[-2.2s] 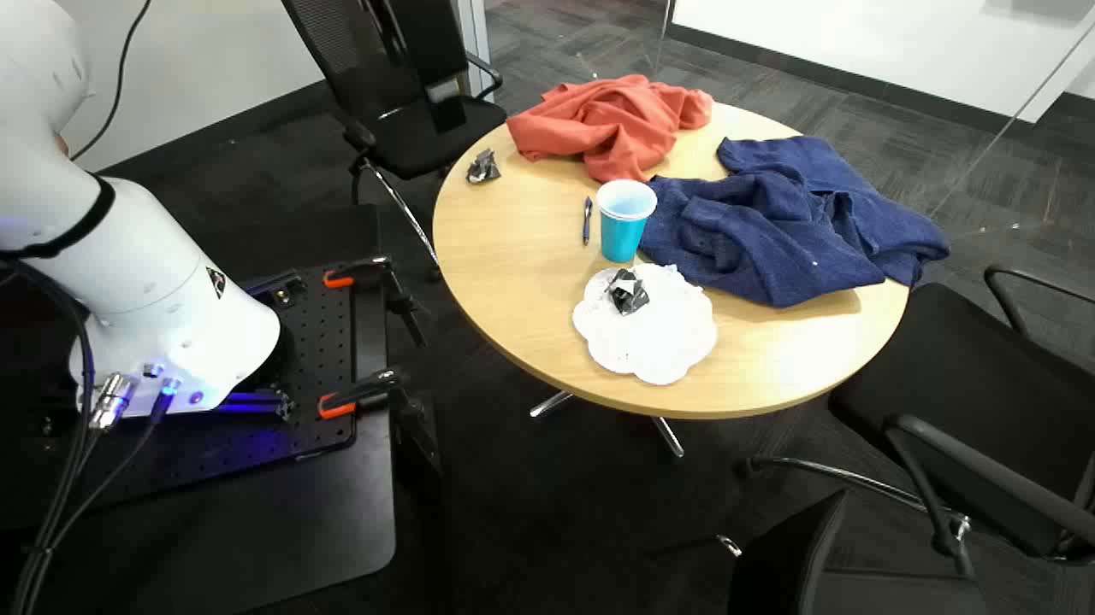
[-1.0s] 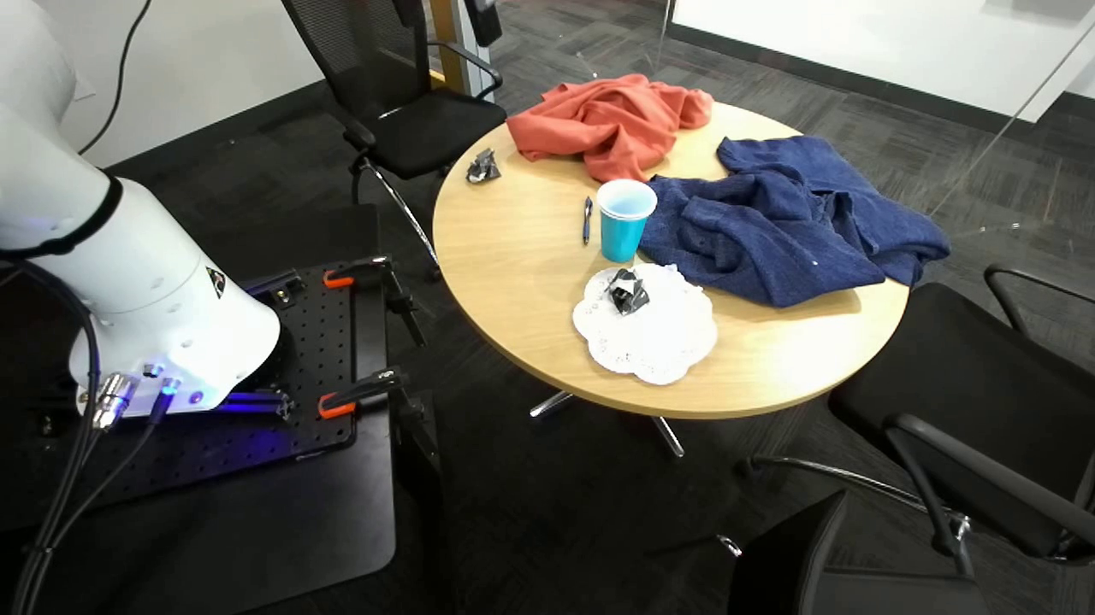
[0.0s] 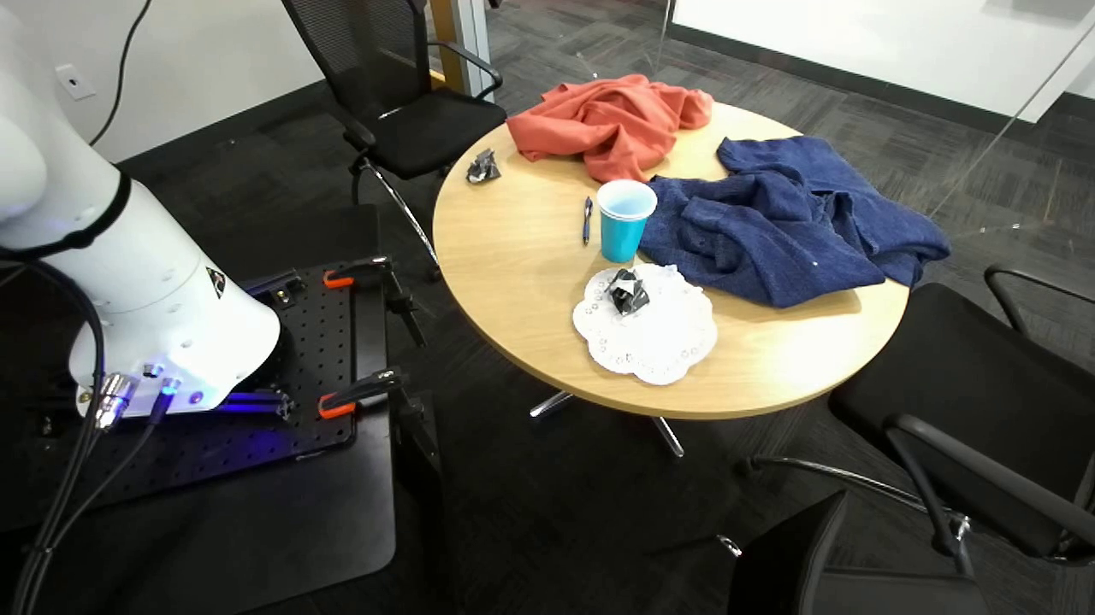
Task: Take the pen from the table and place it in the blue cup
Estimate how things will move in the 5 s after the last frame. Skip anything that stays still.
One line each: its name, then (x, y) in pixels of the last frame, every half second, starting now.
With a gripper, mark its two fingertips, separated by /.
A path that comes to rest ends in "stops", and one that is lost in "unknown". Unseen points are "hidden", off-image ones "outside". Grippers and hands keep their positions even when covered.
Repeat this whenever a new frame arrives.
gripper: outside/(427, 7) outside/(427, 6) outside/(443, 7) outside/(475, 24) (560, 43)/(504, 62) (564, 58)/(509, 75) (567, 62)/(512, 80) (584, 92)/(532, 109) (592, 124)/(544, 137) (597, 152)/(552, 162) (602, 179)/(557, 184)

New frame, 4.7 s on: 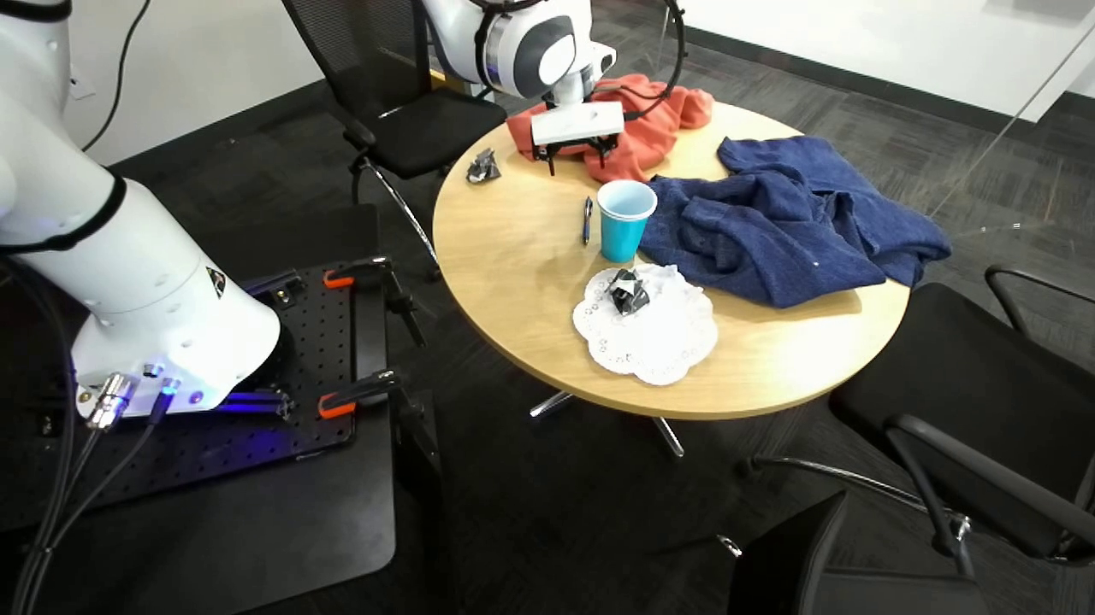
blue pen: (587, 220) (587, 220) (587, 220) (587, 220) (587, 220) (585, 220) (584, 218) (588, 185) (580, 141) (580, 113) (587, 106)
gripper: (600, 165)/(555, 172) (602, 187)/(558, 190) (602, 198)/(559, 200) (604, 201)/(561, 203) (602, 204)/(563, 205) (591, 208)/(576, 209) (587, 208)/(582, 208) (595, 176)/(590, 177) (583, 129)/(577, 129) (586, 98)/(580, 98) (602, 91)/(595, 91)

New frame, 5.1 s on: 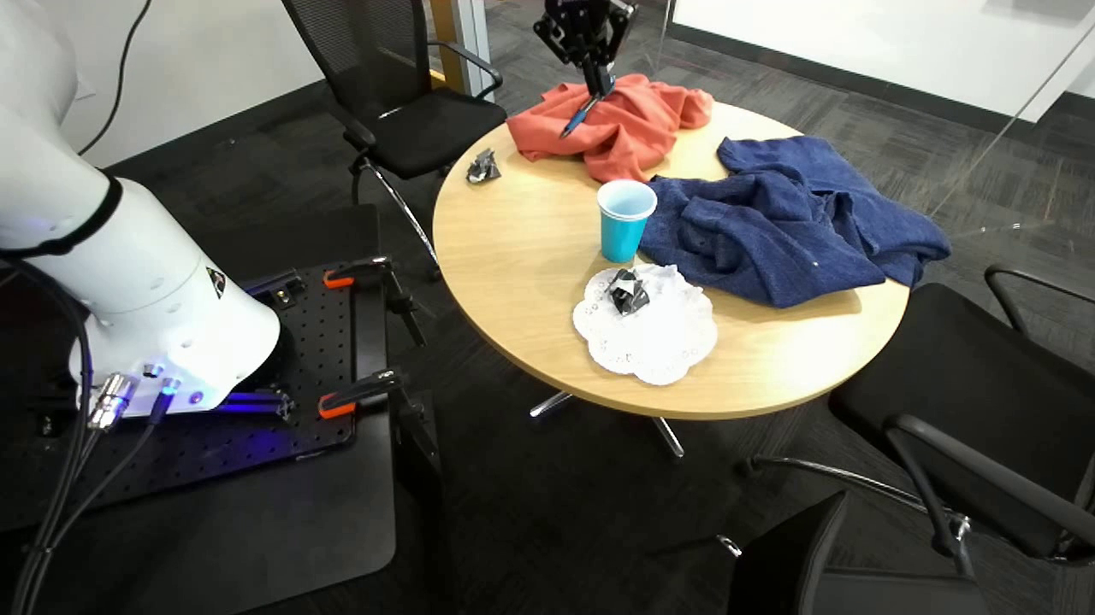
blue pen: (589, 106) (595, 113) (595, 118) (595, 118) (611, 118) (613, 115) (616, 116) (621, 123) (619, 118) (619, 118) hidden
gripper: (606, 90)/(599, 90) (622, 94)/(615, 94) (622, 99)/(615, 98) (622, 99)/(615, 98) (634, 98)/(626, 97) (634, 88)/(626, 87) (633, 82)/(625, 81) (635, 88)/(627, 88) (628, 82)/(620, 82) (628, 83)/(620, 82) (637, 83)/(629, 83)

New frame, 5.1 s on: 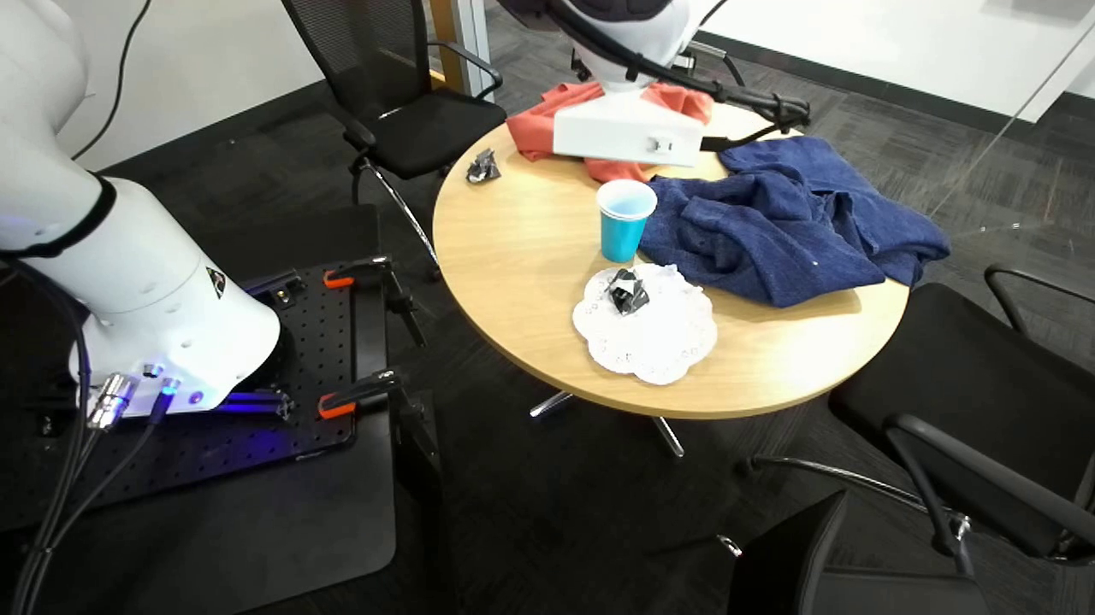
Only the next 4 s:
gripper: (638, 81)/(630, 81) (636, 84)/(628, 84) (642, 102)/(634, 102) (641, 126)/(634, 125) (647, 138)/(641, 137) (647, 157)/(641, 156) (640, 180)/(634, 179) (655, 182)/(627, 176) (680, 118)/(621, 118)

